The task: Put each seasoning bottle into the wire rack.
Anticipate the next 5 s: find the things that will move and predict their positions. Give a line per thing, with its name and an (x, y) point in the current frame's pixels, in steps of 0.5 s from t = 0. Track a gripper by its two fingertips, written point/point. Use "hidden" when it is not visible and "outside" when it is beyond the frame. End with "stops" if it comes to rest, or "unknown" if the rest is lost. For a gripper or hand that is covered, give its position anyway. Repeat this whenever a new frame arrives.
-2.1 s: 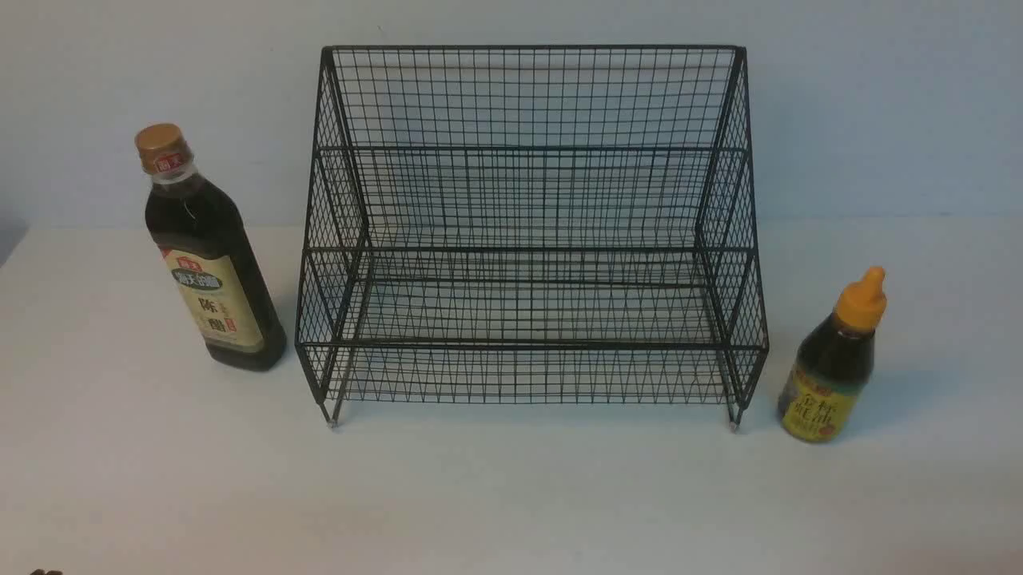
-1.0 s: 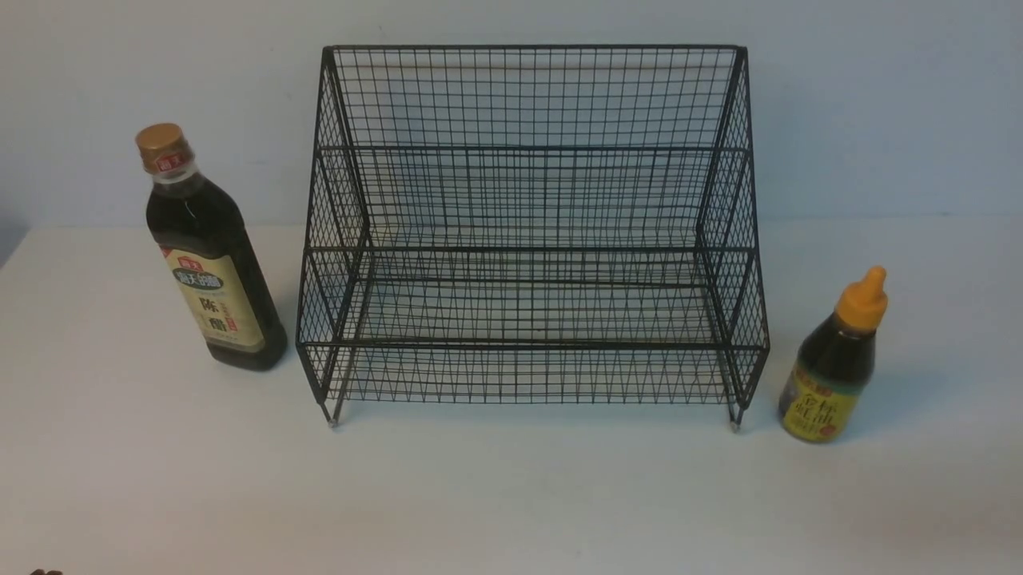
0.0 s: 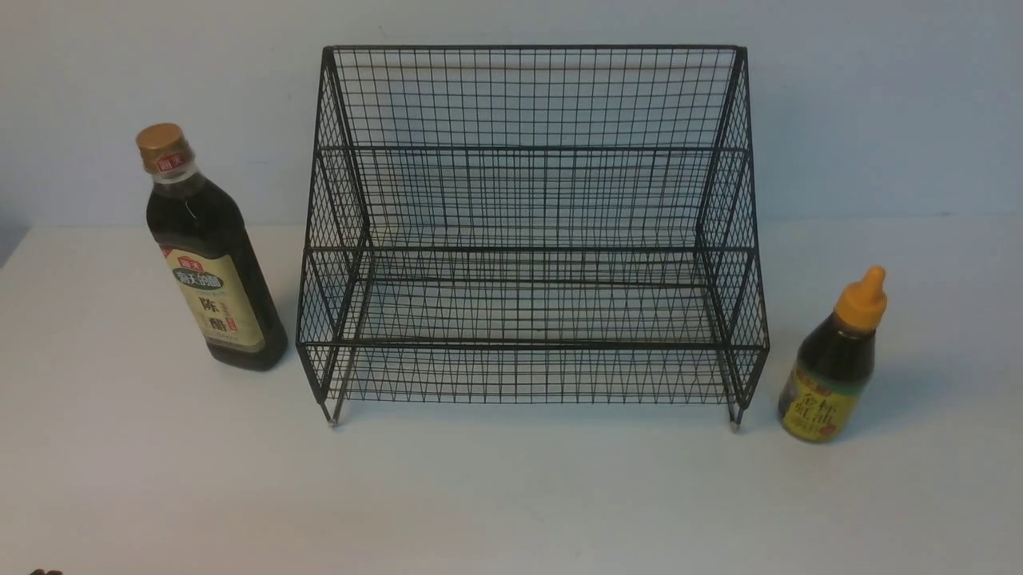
small sauce bottle with orange nozzle: (833, 359) (833, 359) (833, 359) (842, 346) (864, 282) (855, 126) (746, 130) (695, 183) (671, 245) (651, 295) (645, 308)
robot's right gripper: outside (954, 189)/(961, 187) (857, 228)/(910, 217) (806, 290)/(856, 281) (870, 196)/(908, 189) (826, 15)/outside (700, 27)/(731, 9) (653, 104)/(676, 84) (617, 154)/(638, 140) (607, 250)/(621, 228) (611, 256)/(627, 237)

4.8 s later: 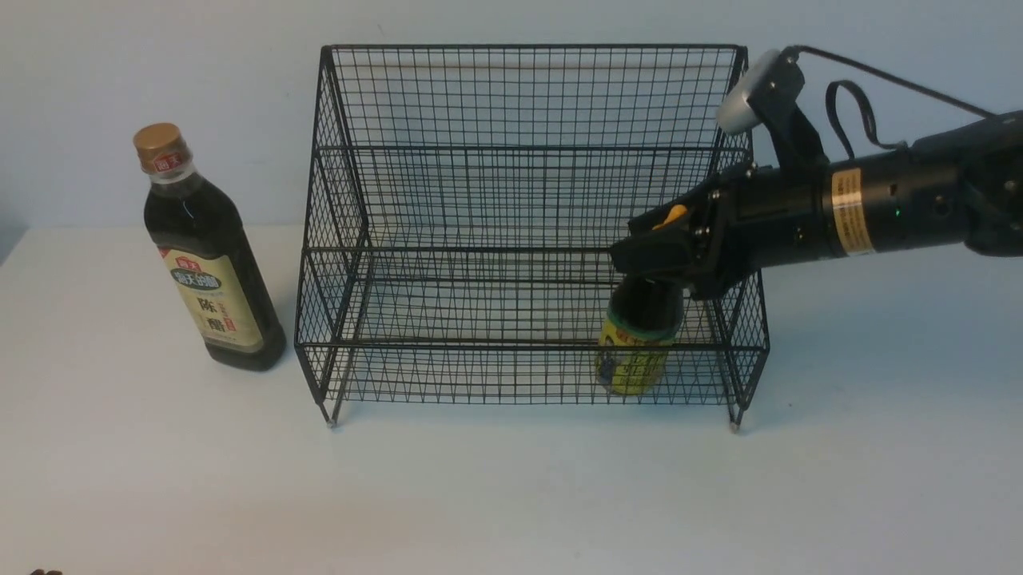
robot's right gripper: (611, 257)/(626, 237) (602, 263)/(624, 236) (631, 178)/(664, 145) outside outside outside outside outside outside outside outside

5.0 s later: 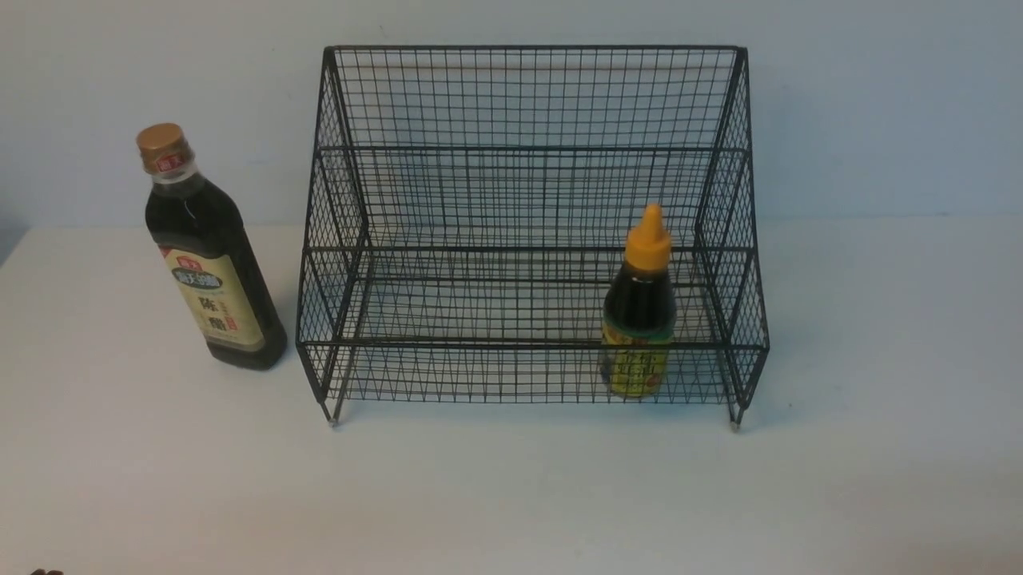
tall vinegar bottle with tan cap: (211, 256) (211, 256) (211, 256) (211, 256) (211, 256) (211, 256) (211, 256) (211, 256) (211, 256) (203, 251) (166, 213)
robot's left gripper: outside outside outside outside outside (14, 173)/(20, 173) (86, 110)/(154, 107) (118, 109)/(186, 107) (148, 150)/(211, 149) (157, 132)/(199, 131) (101, 81)/(150, 82)

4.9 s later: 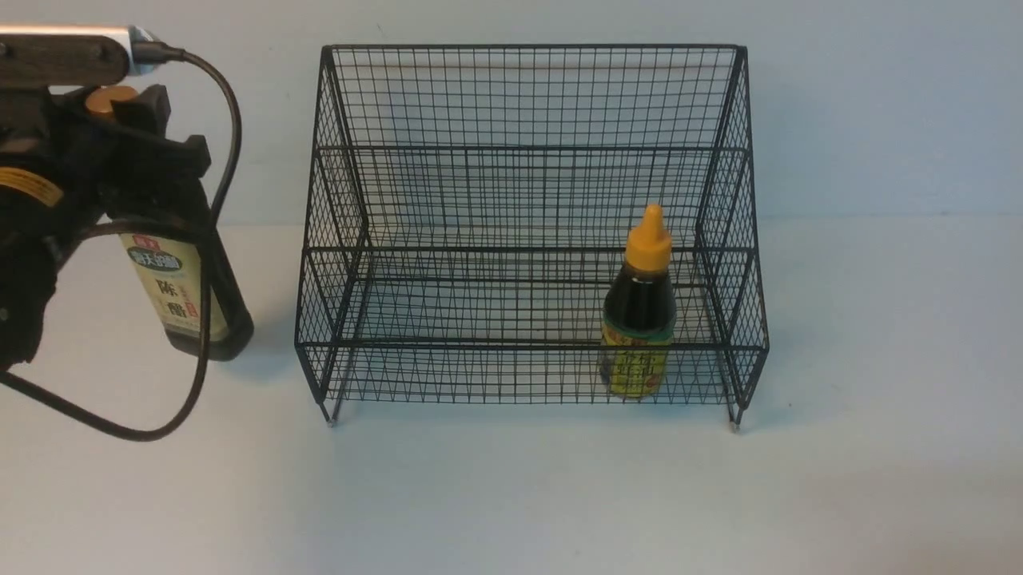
tall vinegar bottle with tan cap: (171, 232) (147, 139) (252, 100) (341, 79) (365, 131) (390, 182) (400, 204) (400, 206) (409, 208) (426, 208) (416, 206)
robot's left gripper: (110, 90)/(158, 91) outside outside outside (352, 11)/(393, 13) (371, 77)/(410, 80) (373, 72)/(412, 74) (368, 61)/(417, 63) (365, 48)/(414, 50) (353, 9)/(405, 10) outside

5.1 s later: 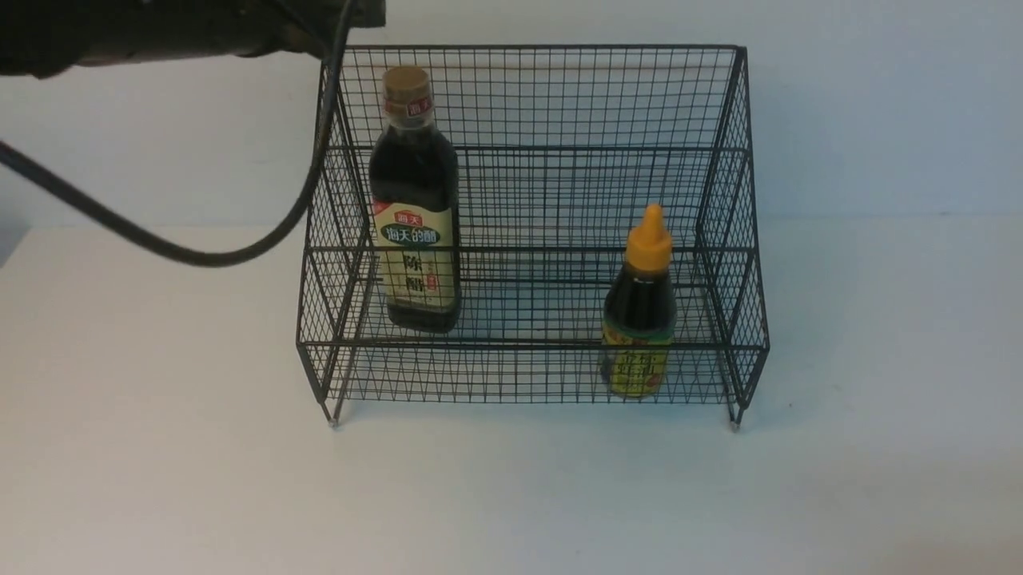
robot's left gripper: outside (378, 179)/(378, 179) (412, 180)/(412, 180) (429, 193)/(429, 193) (439, 178)/(439, 178) (447, 217)/(447, 217) (264, 156)/(264, 156) (4, 139)/(4, 139) outside outside outside

